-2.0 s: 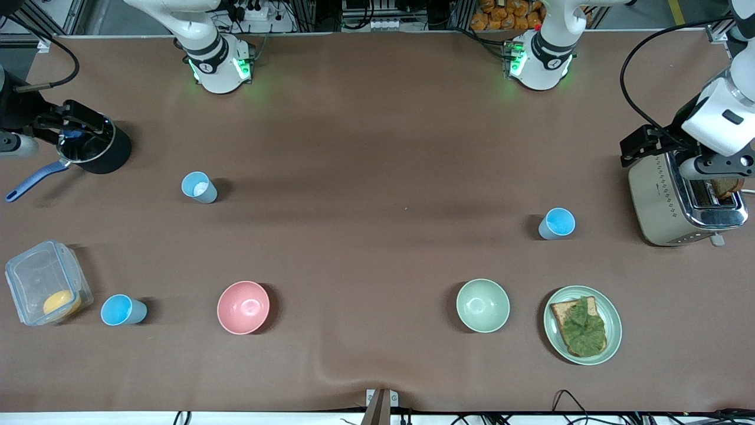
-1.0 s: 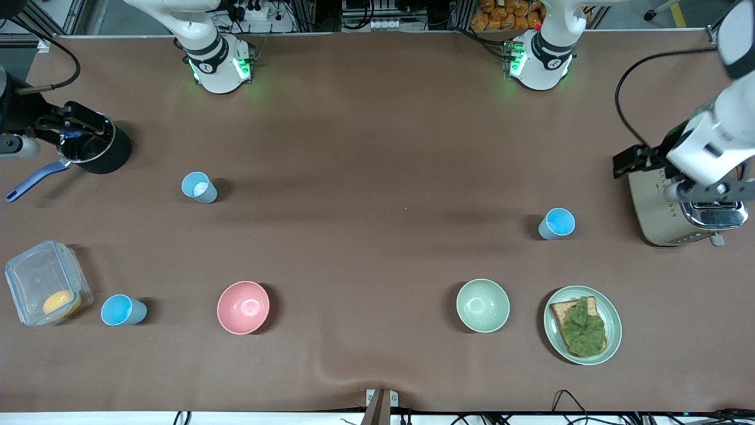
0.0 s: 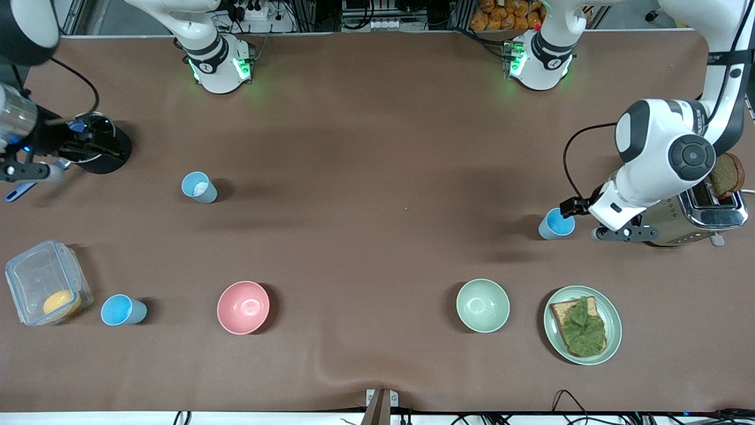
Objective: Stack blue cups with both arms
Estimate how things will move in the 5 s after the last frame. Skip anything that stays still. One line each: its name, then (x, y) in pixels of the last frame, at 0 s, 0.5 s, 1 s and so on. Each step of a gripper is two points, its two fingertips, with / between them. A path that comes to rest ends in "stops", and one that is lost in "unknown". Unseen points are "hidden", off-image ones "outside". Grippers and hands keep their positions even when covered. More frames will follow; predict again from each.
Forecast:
pale blue cup: (199, 188) (199, 188) (199, 188) (199, 188) (199, 188) (199, 188) (200, 187) (203, 186) (217, 186) (243, 186) (311, 175)
bright blue cup: (557, 223) (557, 223) (557, 225) (558, 226) (561, 230) (562, 231) (561, 227) (570, 211) (574, 204) stops
robot's left gripper: (565, 216)/(600, 215) (563, 227)/(596, 226) (559, 223)/(589, 222) (565, 224)/(572, 223) (574, 232)/(575, 231) (576, 232)/(577, 232) (572, 226)/(573, 226) (595, 204)/(596, 204) (590, 205)/(592, 205) stops
robot's right gripper: (81, 158)/(123, 157) (114, 181)/(150, 181) (141, 189)/(173, 190) (150, 191)/(181, 192) (159, 183)/(188, 184) (163, 180)/(192, 181) (175, 181)/(194, 182) (186, 183)/(187, 183) (199, 187)/(199, 187) (229, 184)/(230, 184) (298, 170)/(299, 171)

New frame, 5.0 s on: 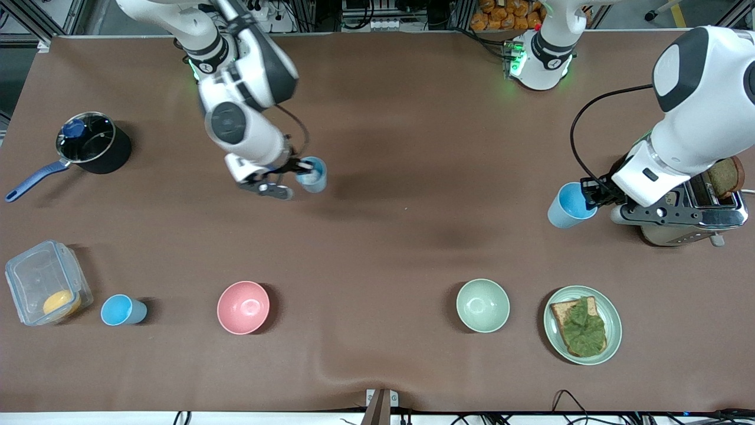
pale blue cup: (311, 175) (368, 183) (395, 188) (400, 193) stops
bright blue cup: (571, 205) (571, 205) (568, 205) (549, 205) (518, 204) (473, 198) (429, 191) (400, 186) stops
robot's left gripper: (589, 206)/(590, 206) (589, 207)/(590, 207) (588, 207)/(589, 207) (565, 206)/(567, 206) (536, 206)/(537, 206) (491, 197)/(492, 197) (424, 184)/(425, 184) (404, 180)/(405, 180) (407, 181)/(408, 181) (405, 188)/(418, 184) (450, 211)/(486, 199)
robot's right gripper: (299, 170)/(300, 171) (357, 177)/(358, 177) (387, 181)/(388, 182) (391, 184)/(393, 185) (379, 178)/(397, 190) (314, 179)/(346, 193) (216, 191)/(252, 199) (137, 183)/(174, 188) (98, 187)/(136, 193) (72, 183)/(112, 187) (72, 180)/(114, 182)

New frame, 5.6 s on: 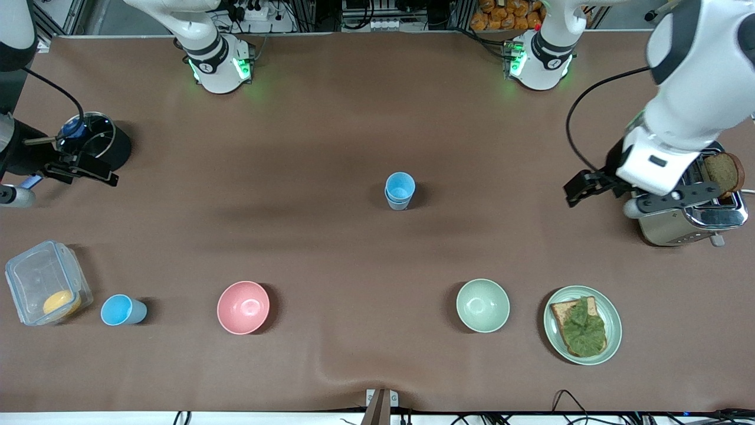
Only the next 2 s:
robot's left gripper: (569, 204)/(611, 195) (615, 184)/(662, 178) (627, 175)/(675, 172) stops

